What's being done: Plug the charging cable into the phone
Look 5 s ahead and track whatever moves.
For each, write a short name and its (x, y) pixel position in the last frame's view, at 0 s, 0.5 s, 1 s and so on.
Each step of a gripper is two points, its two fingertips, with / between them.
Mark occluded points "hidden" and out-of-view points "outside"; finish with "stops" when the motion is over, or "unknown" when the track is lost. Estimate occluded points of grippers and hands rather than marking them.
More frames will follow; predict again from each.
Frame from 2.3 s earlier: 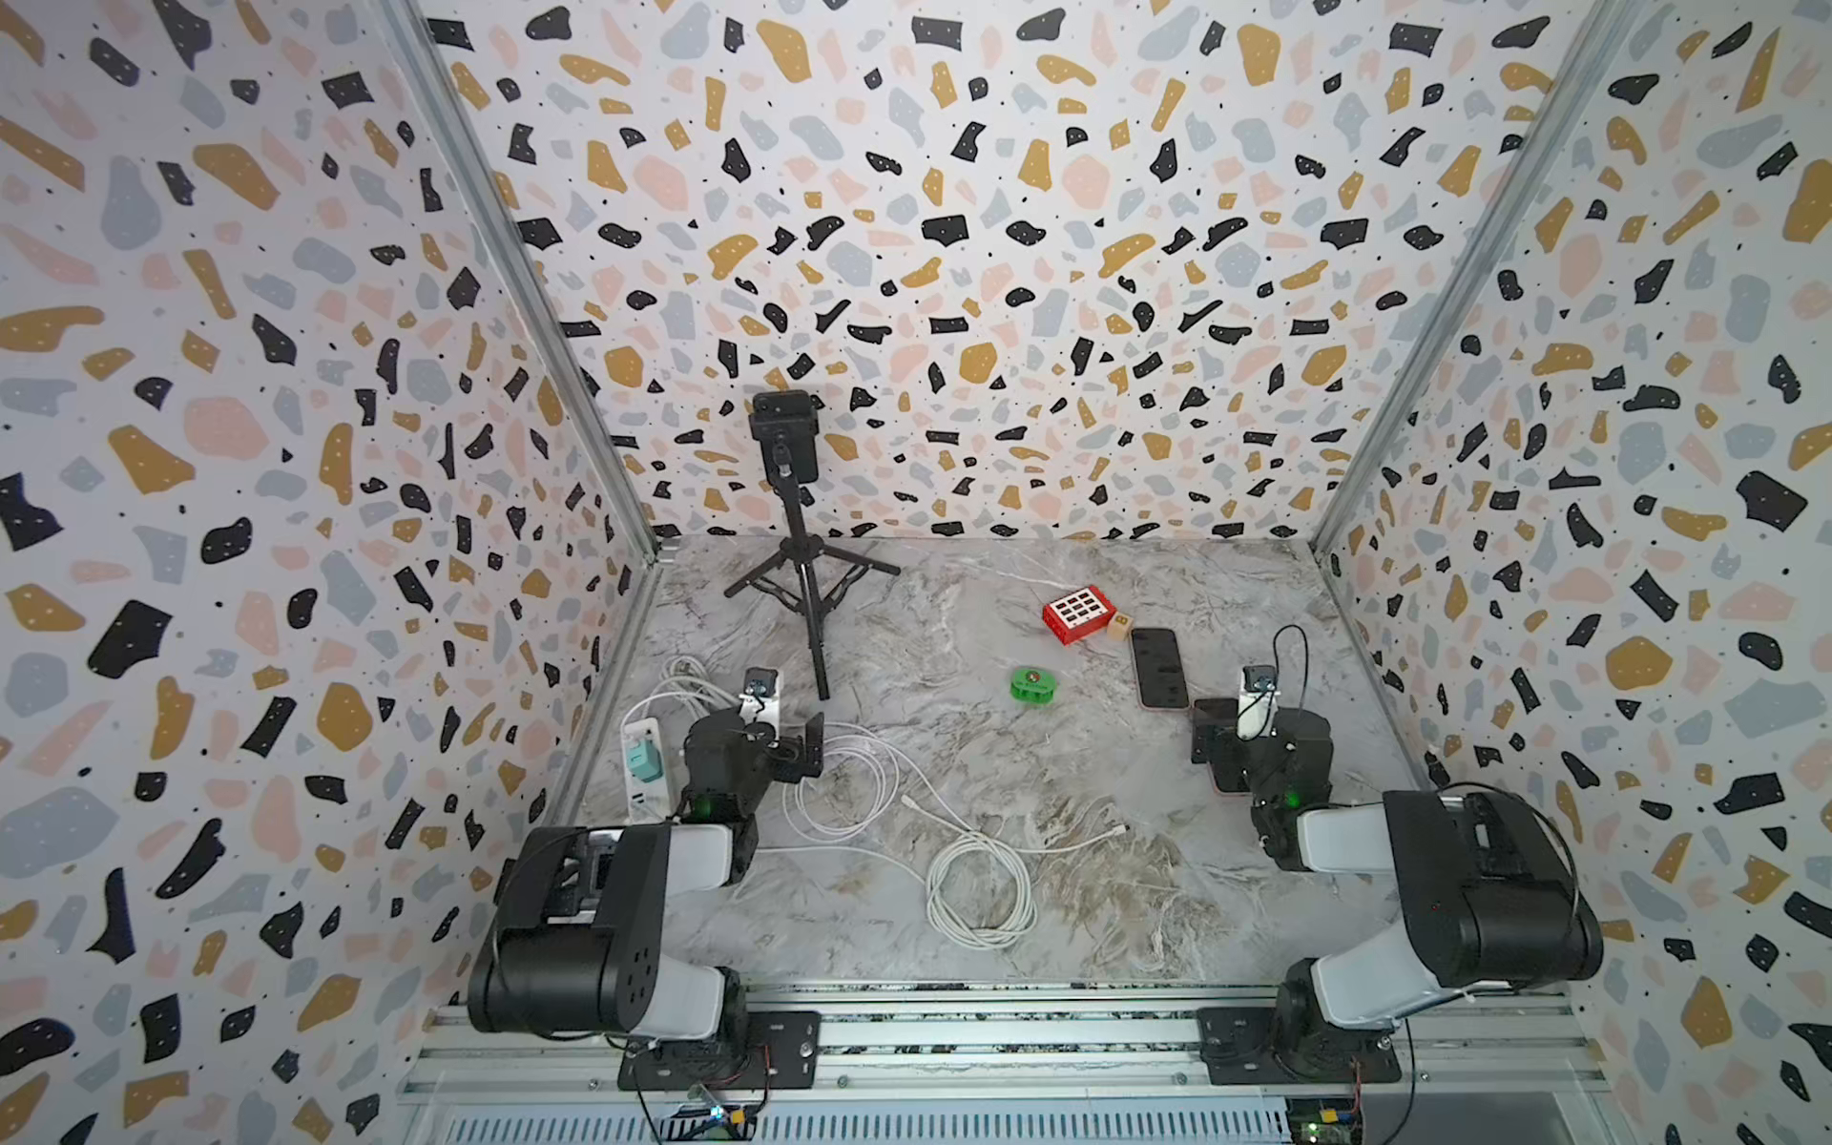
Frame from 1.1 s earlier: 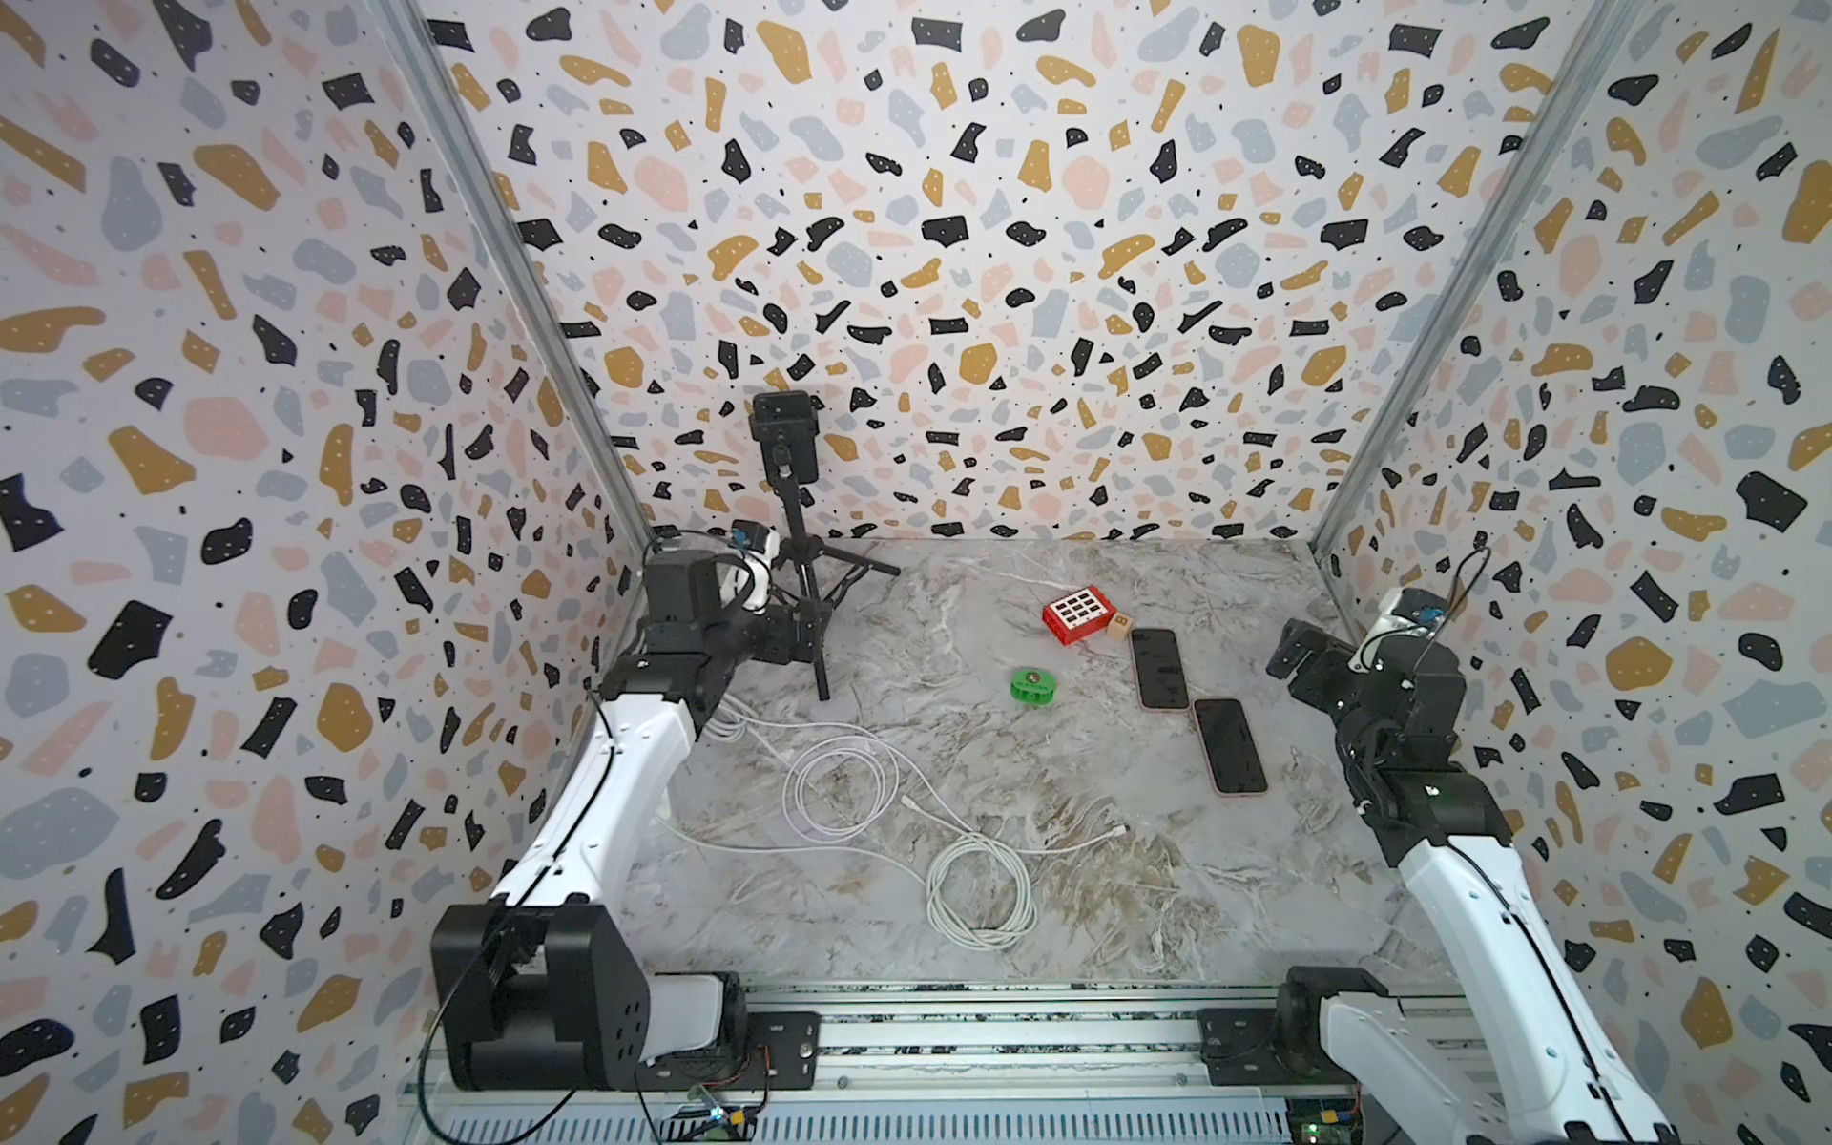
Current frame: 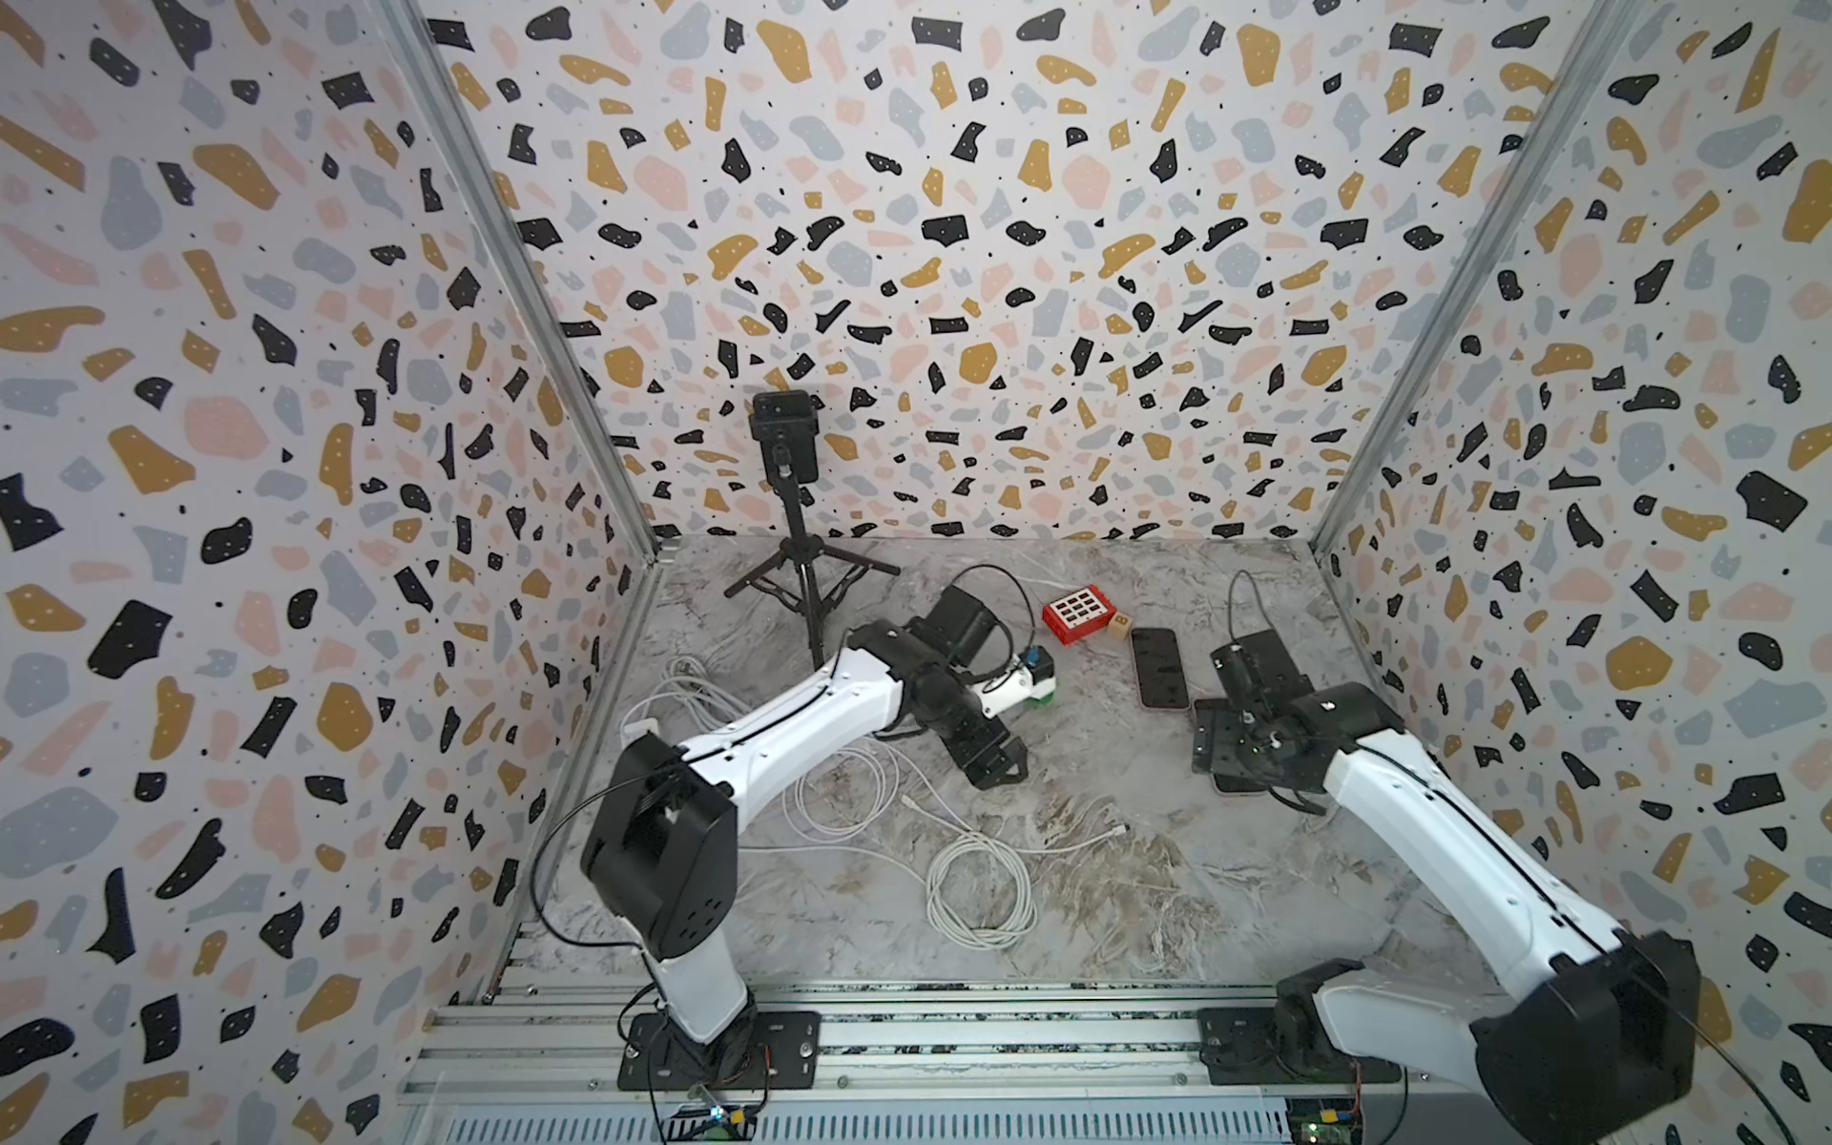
left gripper: (1022, 767)/(993, 784) (1065, 806)/(1035, 820) (1108, 844)/(1076, 856) (1105, 832)/(1070, 844) (1095, 804)/(1056, 819) (1084, 809)/(1049, 821) (1022, 778)/(990, 789) (996, 764)/(961, 779) (994, 764)/(960, 779) (1002, 768)/(966, 780) (1025, 770)/(989, 780)
right gripper: (1196, 756)/(1205, 707) (1208, 767)/(1219, 720) (1219, 779)/(1234, 733) (1203, 789)/(1207, 744) (1165, 811)/(1134, 781) (1147, 825)/(1124, 806) (1138, 830)/(1115, 815) (1147, 841)/(1126, 833) (1135, 831)/(1121, 825) (1115, 793)/(1107, 785) (1091, 770)/(1085, 761)

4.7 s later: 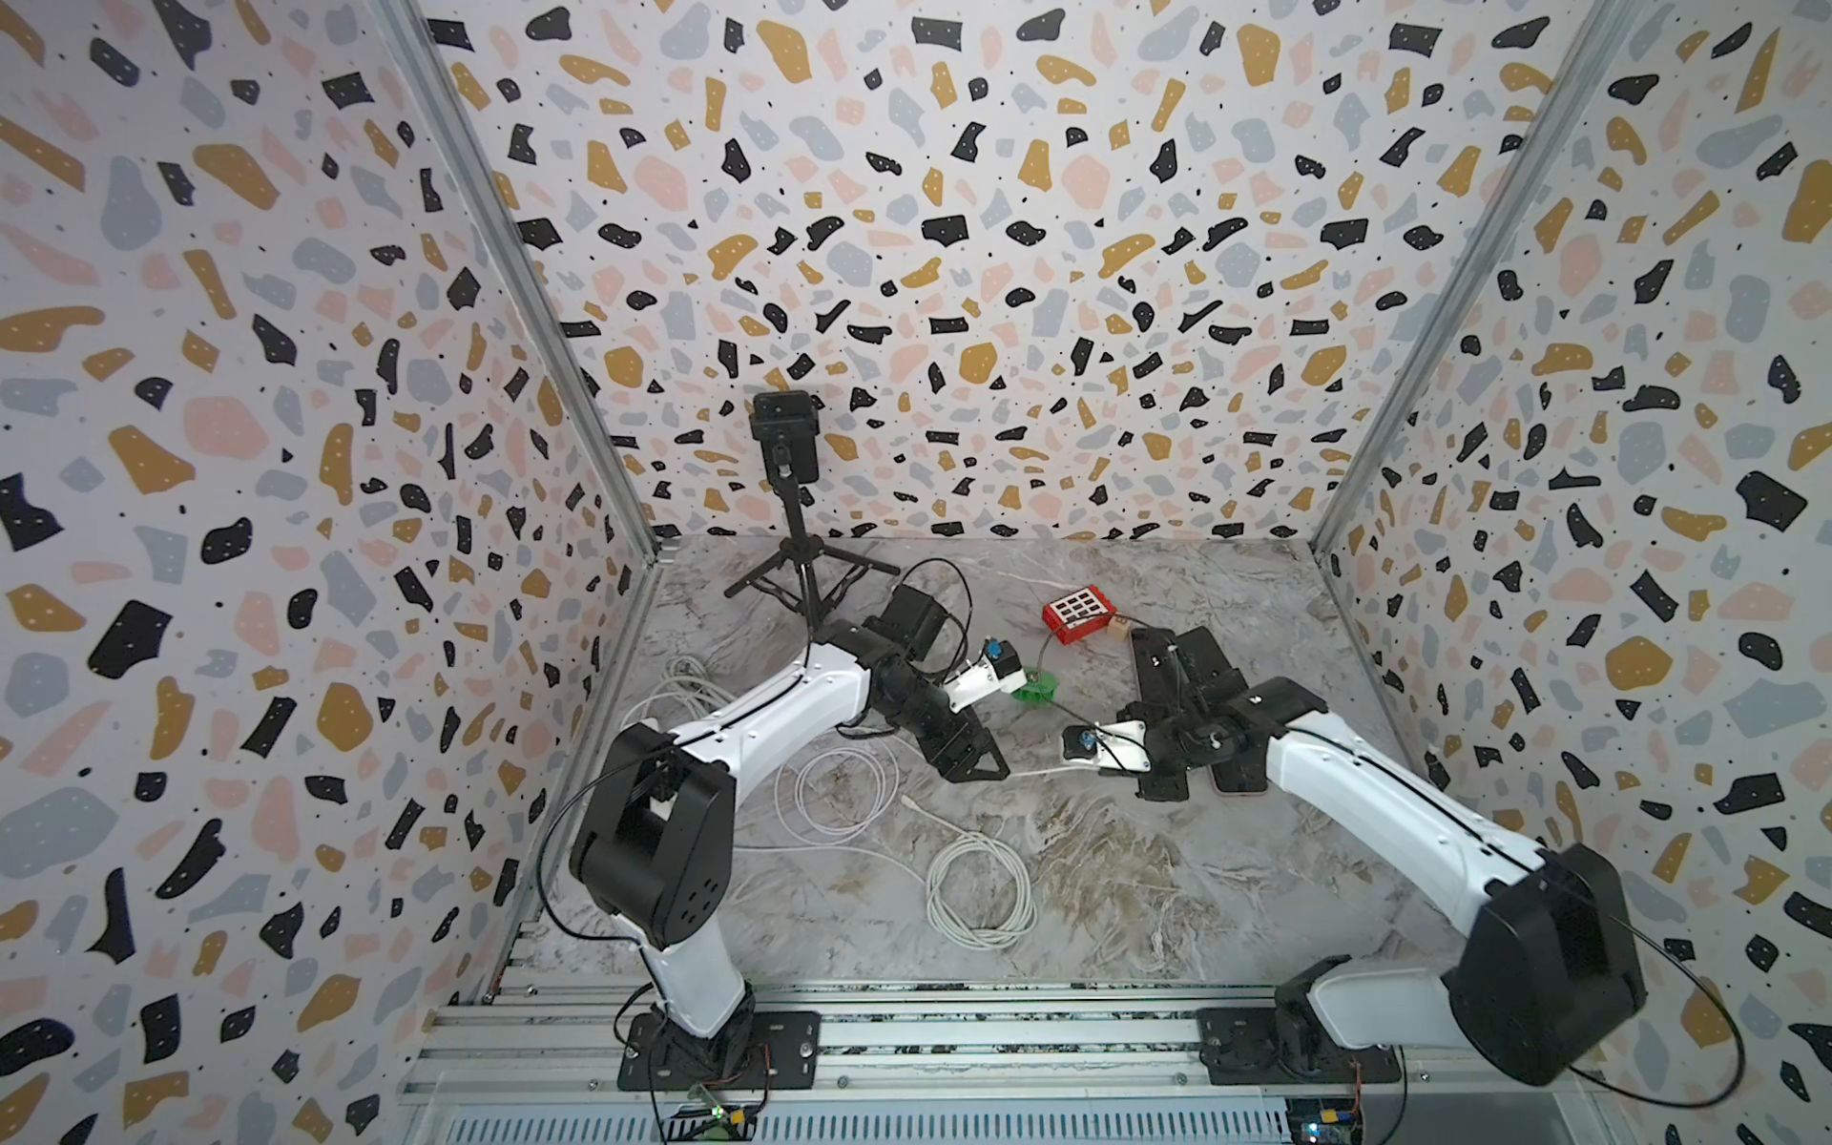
left gripper: (1008, 770)/(970, 781) (1036, 770)/(1002, 779) (1050, 776)/(1030, 779) (1050, 767)/(1039, 773) (1050, 781)/(1042, 790) (1048, 784)/(1039, 793) (1048, 784)/(1039, 793) (1053, 793)/(1028, 801) (1068, 790)/(1056, 796) (1070, 778)/(1060, 784) (1061, 755)/(1053, 761)
right gripper: (1105, 770)/(1099, 761) (1082, 770)/(1076, 761) (1079, 770)/(1073, 761) (1116, 756)/(1102, 736) (1085, 776)/(1094, 721) (1082, 764)/(1082, 756) (1073, 770)/(1073, 756) (1071, 756)/(1071, 747) (1076, 773)/(1076, 764) (1084, 763)/(1088, 743) (1114, 743)/(1122, 714)

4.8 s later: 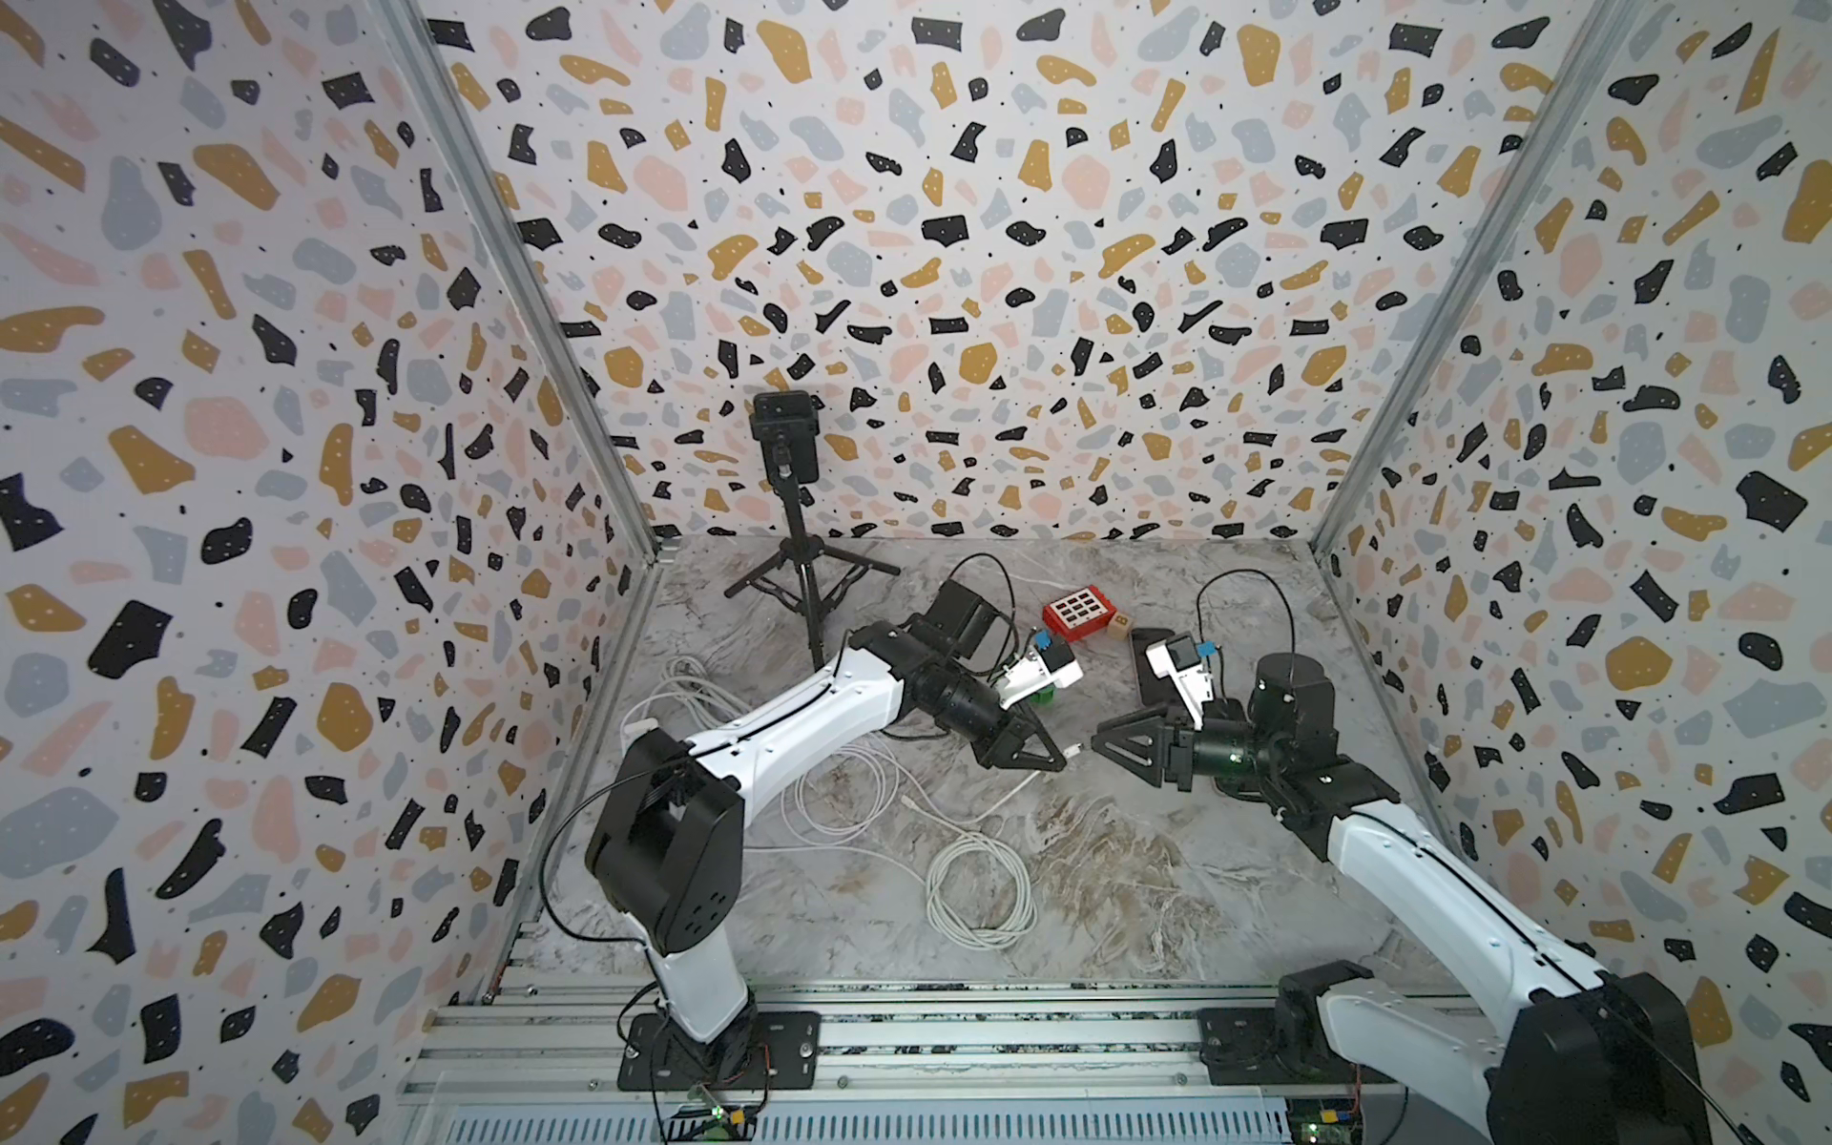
black smartphone: (1231, 744) (1231, 744) (1231, 744) (1231, 744) (1237, 753) (1245, 774) (1192, 754) (1151, 735) (1139, 730) stops
right gripper: (1091, 747)/(1099, 724) (1159, 734)/(1168, 694) (1211, 753)/(1254, 741) (1202, 744)/(1256, 741) (1205, 744)/(1265, 750) (1217, 748)/(1275, 784) (1189, 757)/(1207, 740) (1165, 760)/(1154, 704) (1154, 756)/(1142, 701) stops

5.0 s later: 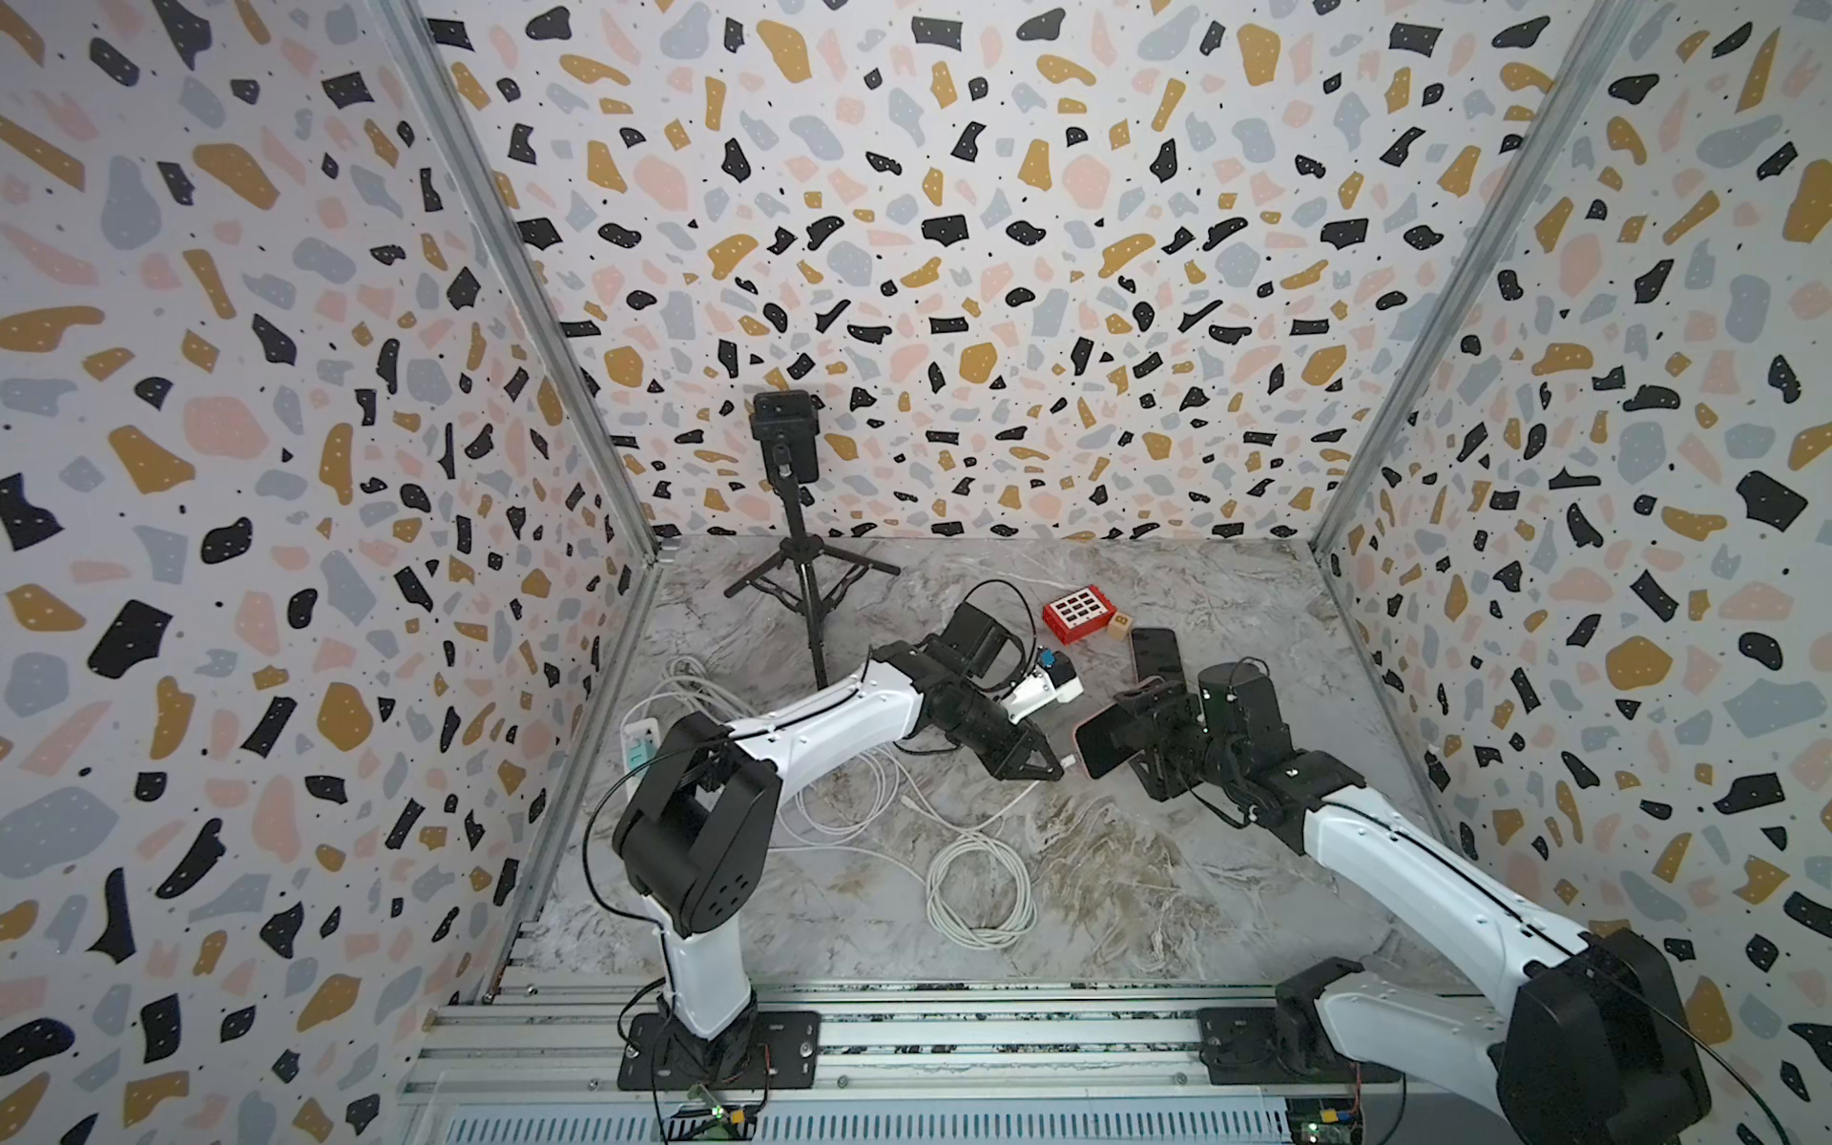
black smartphone: (1125, 733) (1121, 731) (1115, 732) (1109, 737) (1112, 750) (1112, 762) (1121, 771) stops
left gripper: (1062, 770)/(1056, 776) (1062, 772)/(1056, 778) (1060, 775)/(1054, 781) (1055, 776)/(1049, 781) (1053, 771)/(1045, 777) (1050, 780)/(1041, 785) (1063, 796)/(1055, 802) (1084, 799)/(1072, 807) (1055, 749)/(1029, 762) (975, 744)/(946, 761) (942, 747)/(913, 764)
right gripper: (1139, 759)/(1128, 704) (1135, 756)/(1124, 702) (1129, 758)/(1118, 704) (1126, 763)/(1112, 708) (1114, 782)/(1100, 721) (1122, 793)/(1108, 732) (1143, 796)/(1126, 739) (1164, 789)/(1142, 738) (1183, 780)/(1153, 731) (1175, 792)/(1124, 734) (1164, 799)/(1111, 739)

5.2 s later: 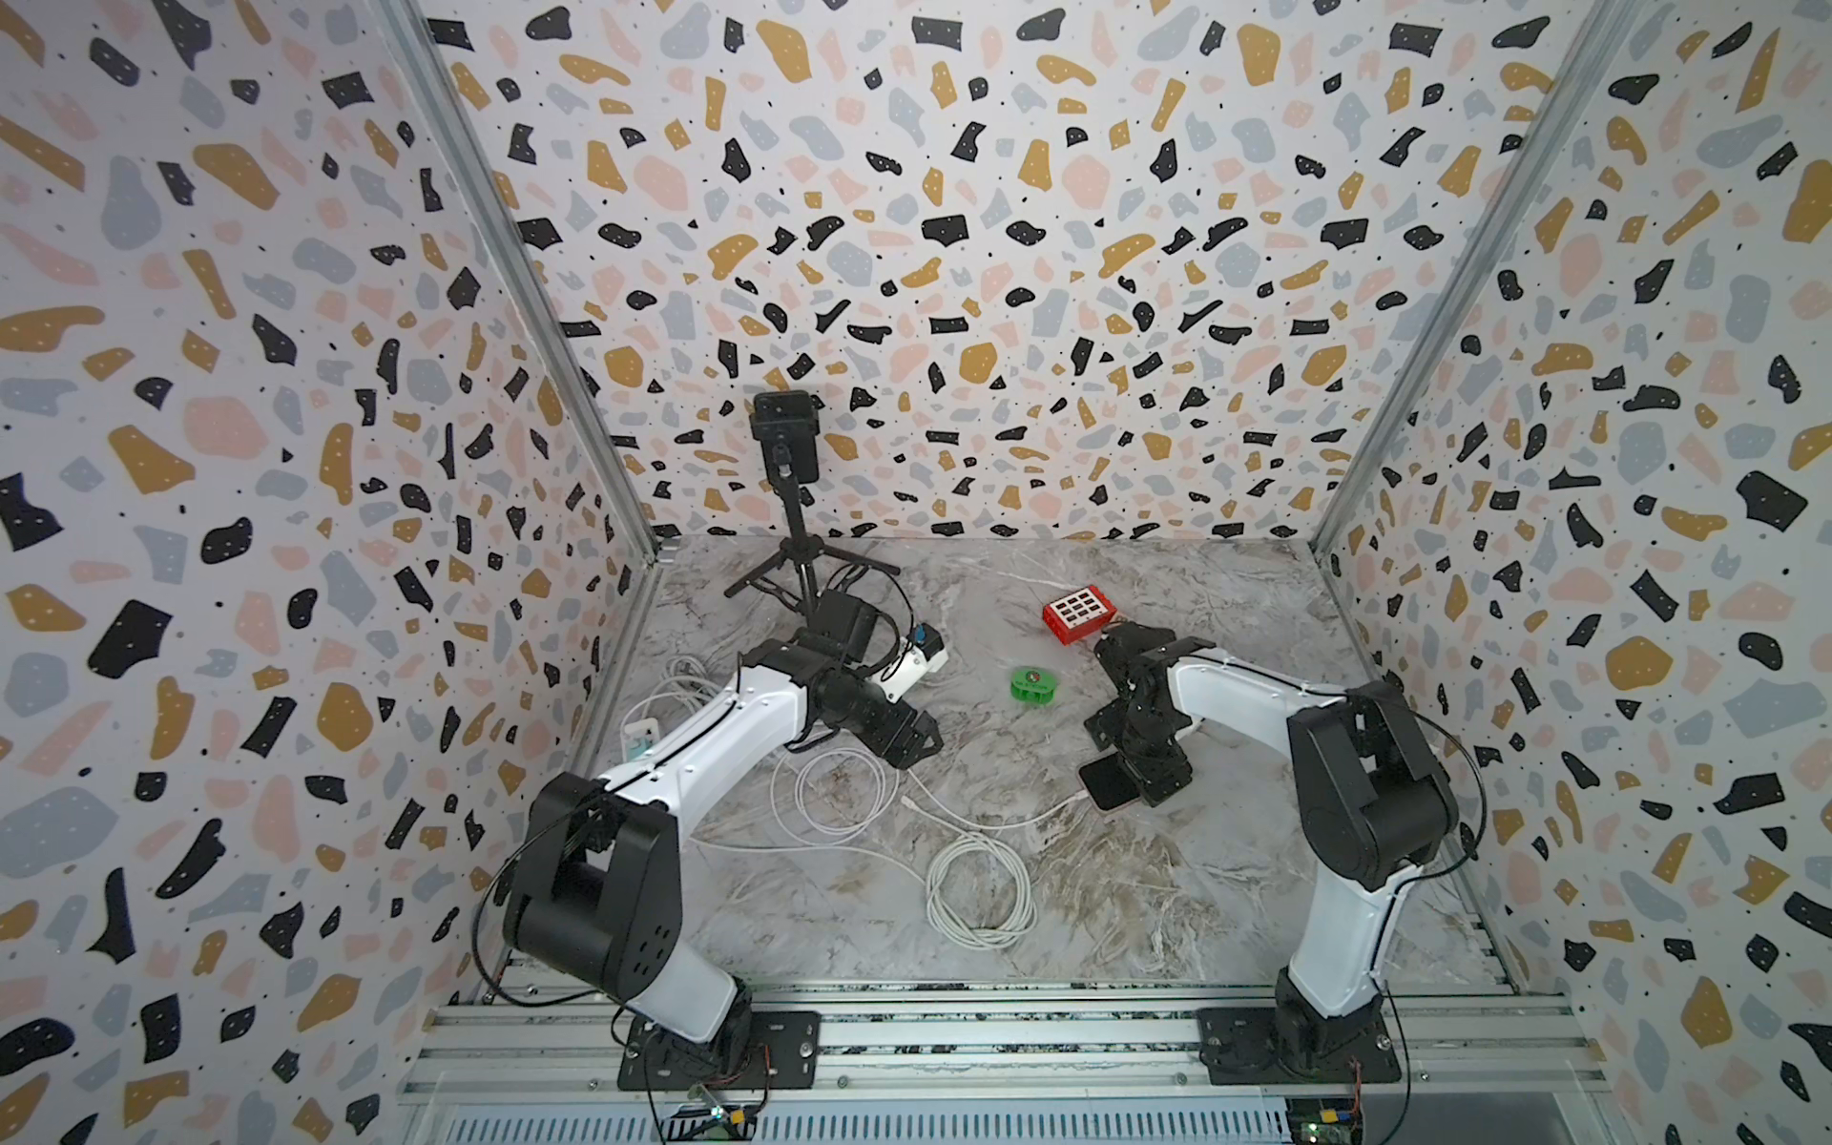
black smartphone: (1134, 770) (1148, 770) (1182, 776) stops
tightly coiled white charging cable: (959, 882) (959, 882) (959, 882) (959, 882) (959, 882) (959, 875) (961, 840) (963, 808) (967, 782) stops
left gripper: (942, 747)/(913, 764) (945, 750)/(916, 767) (942, 764)/(910, 781) (871, 741)/(844, 760) (841, 724)/(816, 746) (837, 706)/(815, 731) (856, 671)/(839, 691) (901, 660)/(889, 677) (985, 686)/(979, 704) (1009, 690)/(1003, 702) (1019, 702)/(1013, 714)
right gripper: (1159, 799)/(1111, 741) (1171, 790)/(1125, 739) (1217, 801)/(1171, 744) (1070, 797)/(1046, 772) (980, 811)/(966, 800) (934, 818)/(923, 809) (951, 756)/(944, 747) (972, 709)/(967, 699) (998, 684)/(995, 673) (1004, 679)/(1002, 667) (1013, 674)/(1010, 663)

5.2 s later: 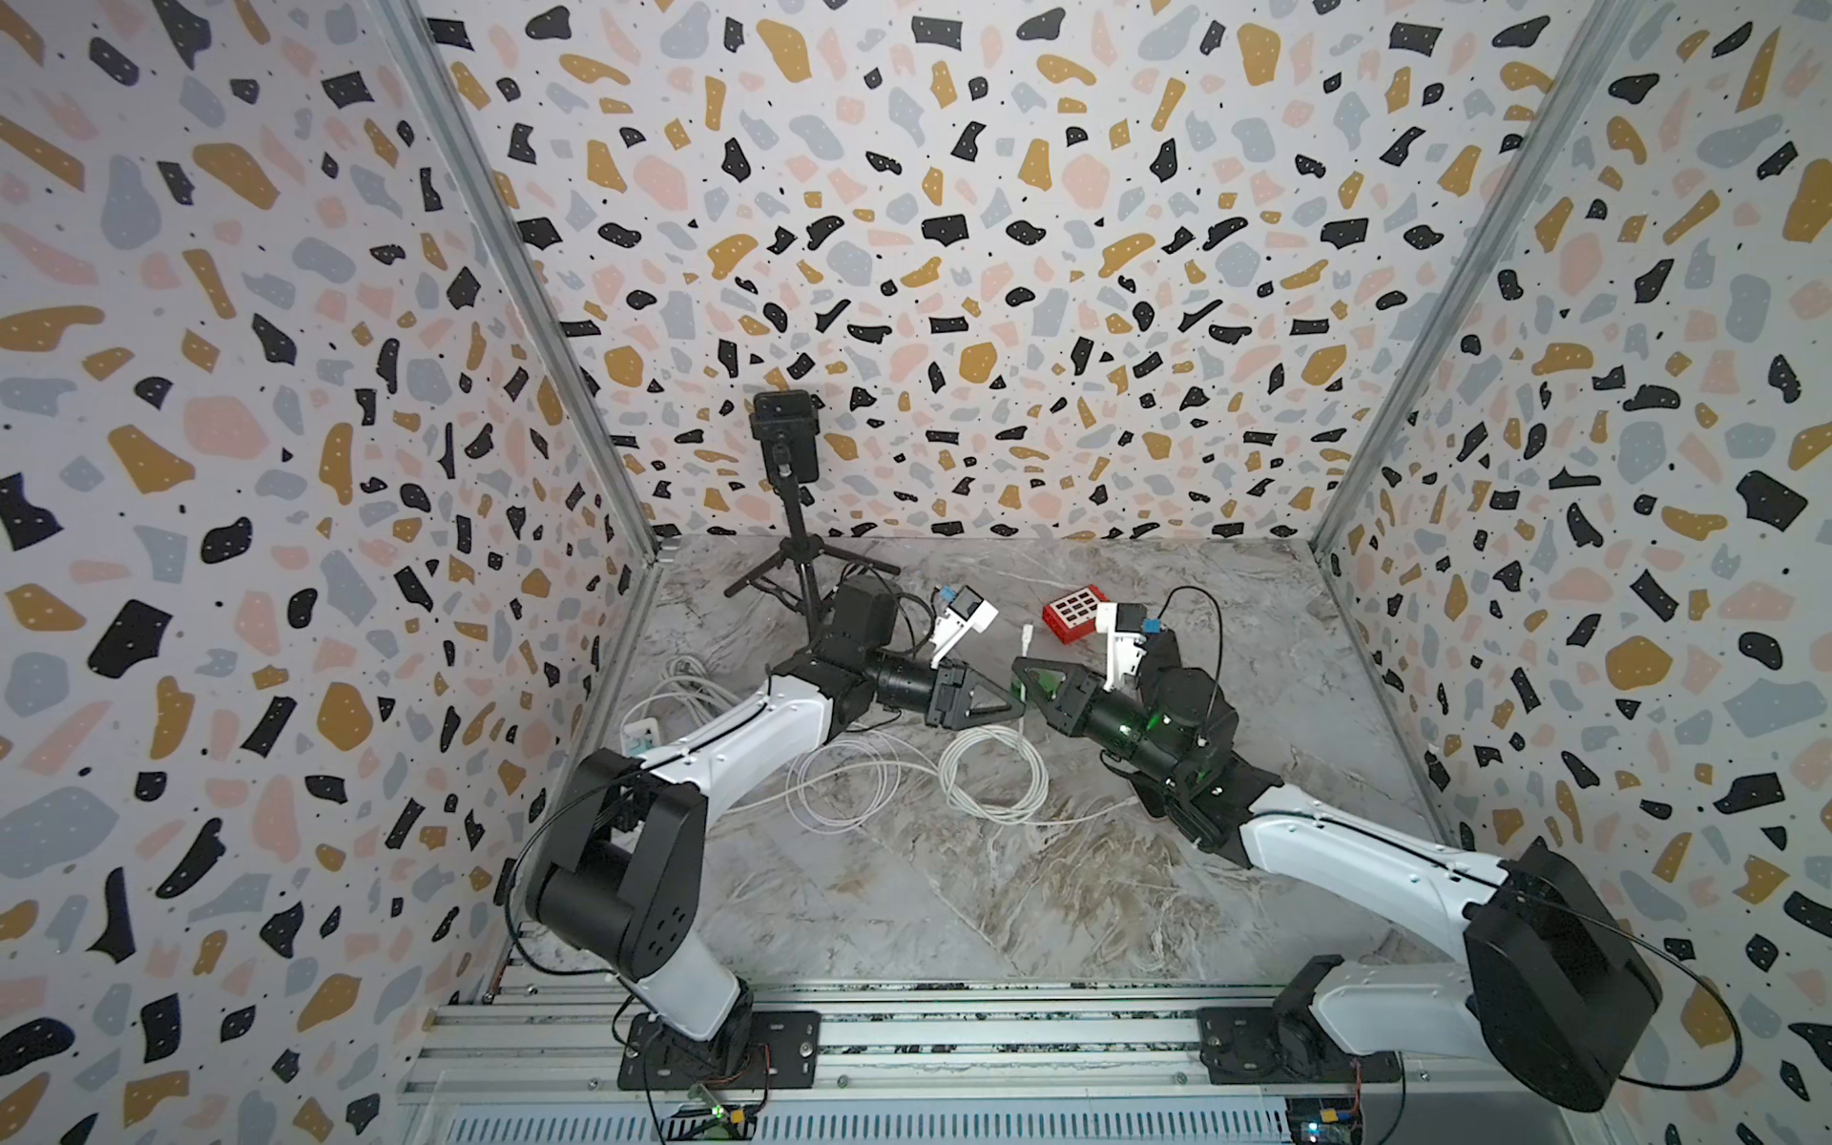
tightly coiled white charging cable: (973, 773) (971, 786) (965, 801) (962, 804) (966, 782) (969, 798) (970, 808) (968, 814) (966, 810) stops
left gripper: (1022, 707)/(1016, 718) (1029, 721)/(1023, 729) (1025, 736)/(1019, 744) (1023, 744)/(1017, 752) (1029, 740)/(1021, 748) (1035, 710)/(1028, 720) (1034, 708)/(1028, 717) (1029, 723)/(1023, 731) (1032, 716)/(1027, 725) (1041, 707)/(1035, 716) (1048, 707)/(1042, 716)
right gripper: (1016, 673)/(1013, 661) (1022, 675)/(1015, 655) (1039, 681)/(1022, 644) (1016, 678)/(1013, 659) (1012, 678)/(1009, 663) (1017, 681)/(1014, 670) (1021, 683)/(1018, 670) (1016, 686)/(1013, 672) (1020, 685)/(1017, 671) (1037, 685)/(1035, 672) (1056, 687)/(1053, 676)

